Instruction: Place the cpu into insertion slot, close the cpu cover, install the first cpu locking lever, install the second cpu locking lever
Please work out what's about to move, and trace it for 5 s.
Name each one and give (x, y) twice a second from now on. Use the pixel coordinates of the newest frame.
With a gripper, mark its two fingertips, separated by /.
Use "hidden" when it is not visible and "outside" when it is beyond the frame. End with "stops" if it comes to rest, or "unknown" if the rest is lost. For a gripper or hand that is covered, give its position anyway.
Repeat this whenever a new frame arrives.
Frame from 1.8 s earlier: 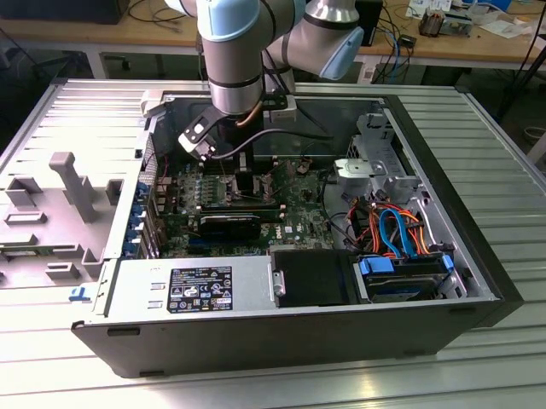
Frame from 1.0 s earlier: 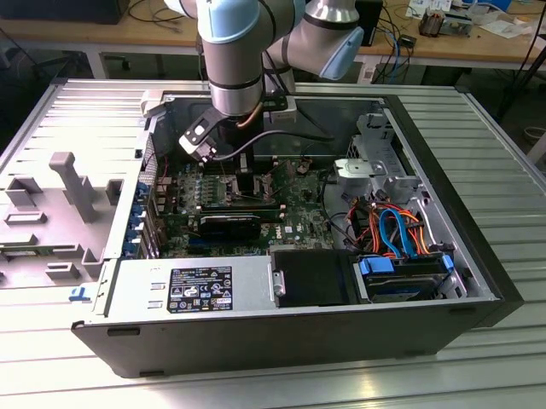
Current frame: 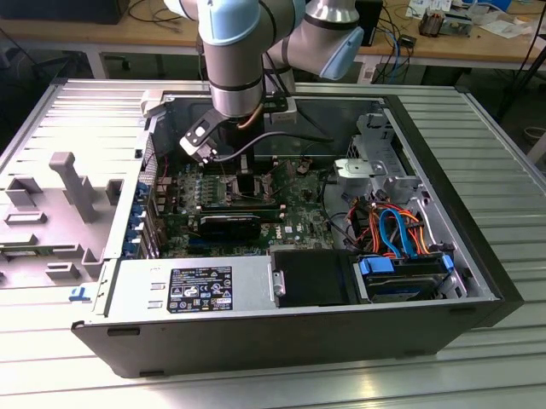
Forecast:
gripper: (248, 197)/(247, 180) (248, 197)/(247, 180) (248, 197)/(247, 180) (248, 198)/(247, 179) (249, 193)/(247, 174) (249, 193)/(247, 174) (249, 190)/(248, 178) (245, 186)/(245, 185) (245, 185)/(245, 185) (244, 191)/(244, 190) (244, 185)/(244, 185)

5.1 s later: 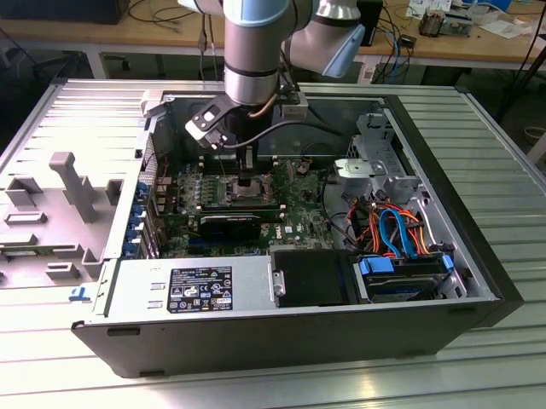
gripper: (244, 184)/(244, 184) (246, 181)/(246, 181) (250, 180)/(250, 180) (250, 176)/(250, 176) (250, 176)/(250, 176) (250, 176)/(250, 176) (250, 177)/(250, 176) (256, 177)/(256, 177) (261, 176)/(261, 176) (265, 174)/(265, 173) (268, 171)/(268, 171)

